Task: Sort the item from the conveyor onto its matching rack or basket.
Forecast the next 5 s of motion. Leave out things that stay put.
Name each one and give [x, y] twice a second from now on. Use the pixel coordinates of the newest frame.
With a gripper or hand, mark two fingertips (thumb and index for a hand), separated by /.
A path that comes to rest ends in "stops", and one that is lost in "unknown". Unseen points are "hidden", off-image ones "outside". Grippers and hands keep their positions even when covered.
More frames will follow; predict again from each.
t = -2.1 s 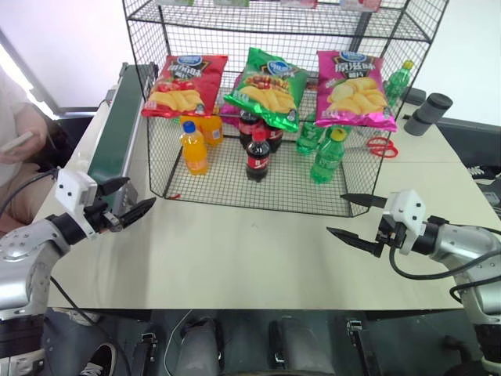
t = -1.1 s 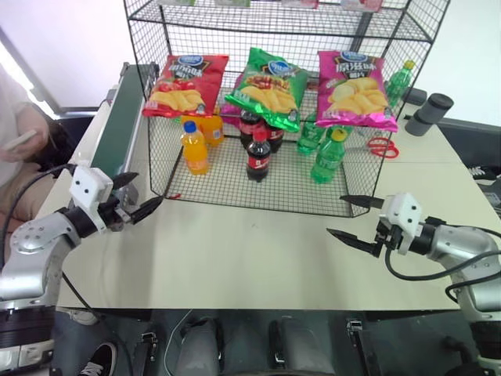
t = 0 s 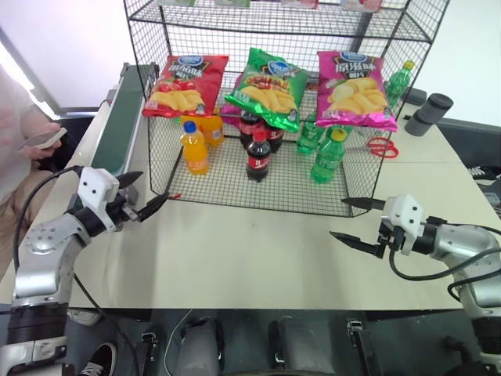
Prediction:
green chip bag: [269, 88] [271, 89] [217, 93] [141, 91] [51, 63] [104, 59] [138, 69] [132, 84] [132, 91] [126, 102] [120, 114]
left gripper: [144, 172]/[170, 193] [151, 164]/[176, 187] [157, 166]/[180, 189] [164, 167]/[186, 191] [166, 176]/[186, 201] [156, 192]/[177, 217] [156, 193]/[176, 219] [152, 183]/[175, 209] [151, 185]/[174, 210] [141, 187]/[165, 211] [107, 183]/[138, 206]
right gripper: [341, 201]/[329, 232] [343, 202]/[330, 234] [342, 206]/[330, 237] [341, 204]/[329, 236] [334, 203]/[323, 234] [327, 202]/[315, 234] [321, 204]/[311, 235] [319, 200]/[309, 232] [316, 198]/[306, 229] [304, 191]/[293, 225] [282, 190]/[274, 223]
hand on the left: outside [214, 69]/[237, 60] [190, 60]/[208, 64] [119, 48]/[135, 64] [25, 15]/[34, 25] [87, 20]/[94, 28] [141, 55]/[146, 64] [147, 82]/[157, 89] [110, 107]/[119, 117] [19, 193]/[24, 207] [33, 195]/[39, 204]
hand on the right: [58, 126]/[60, 143] [64, 132]/[72, 141] [65, 131]/[73, 141] [66, 128]/[75, 138] [63, 123]/[68, 139] [61, 124]/[66, 139] [63, 123]/[69, 139] [59, 133]/[64, 149] [58, 130]/[63, 145] [55, 122]/[59, 138] [48, 123]/[52, 136]

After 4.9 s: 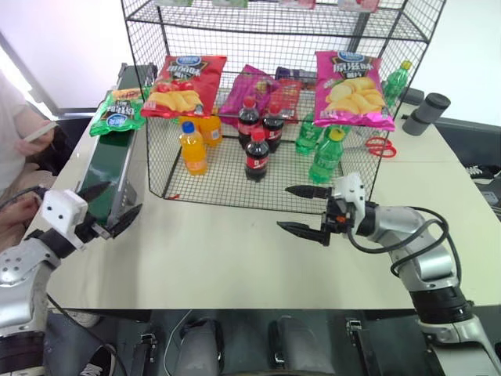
green chip bag: [121, 111] [117, 123] [114, 135] [110, 150] [106, 164] [101, 181] [96, 195] [95, 196] [139, 202] [177, 210] [207, 215]
left gripper: [111, 182]/[142, 204] [92, 190]/[121, 215] [73, 198]/[99, 227] [68, 201]/[92, 230] [68, 197]/[92, 228] [71, 193]/[96, 225] [75, 190]/[91, 218] [90, 207]/[92, 213] [137, 208]/[135, 207] [173, 215]/[168, 212] [195, 217]/[190, 213]
right gripper: [284, 189]/[276, 222] [272, 193]/[266, 227] [261, 197]/[256, 232] [257, 197]/[252, 233] [255, 199]/[251, 234] [253, 201]/[249, 238] [253, 201]/[249, 238] [254, 198]/[250, 237] [264, 195]/[259, 231] [279, 199]/[276, 235] [286, 210]/[285, 246]

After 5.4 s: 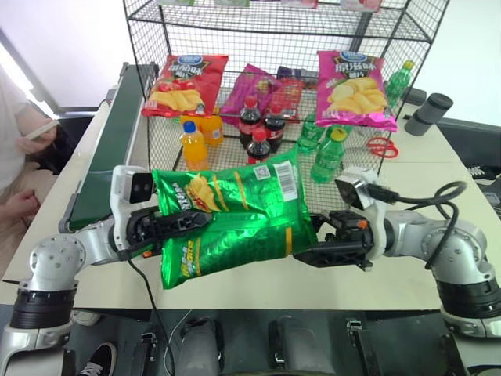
green chip bag: [232, 219] [236, 222] [245, 213] [252, 199] [258, 126] [277, 92] [284, 81] [278, 77] [264, 80] stops
left gripper: [213, 218]/[207, 215] [217, 220]/[211, 217] [213, 216]/[207, 209] [197, 209]/[196, 201] [186, 193]/[181, 182] [197, 186]/[186, 171] [193, 169]/[173, 156] [199, 170]/[178, 157] [209, 174]/[189, 161] [214, 173]/[194, 160] [216, 174]/[197, 160]
right gripper: [291, 219]/[292, 255] [283, 229]/[282, 250] [282, 230]/[279, 238] [285, 221]/[282, 227] [292, 144]/[294, 141] [307, 108]/[311, 101] [307, 99]/[311, 91] [291, 98]/[309, 72] [268, 110]/[288, 73] [262, 115]/[281, 79] [262, 117]/[283, 77]

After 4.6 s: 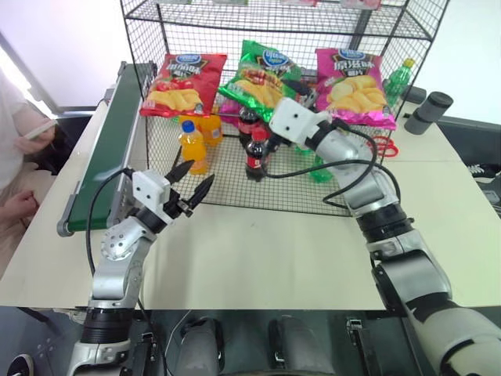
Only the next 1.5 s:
right gripper: [262, 116]/[280, 80] [261, 117]/[283, 77] [260, 114]/[288, 81] [243, 116]/[269, 85]

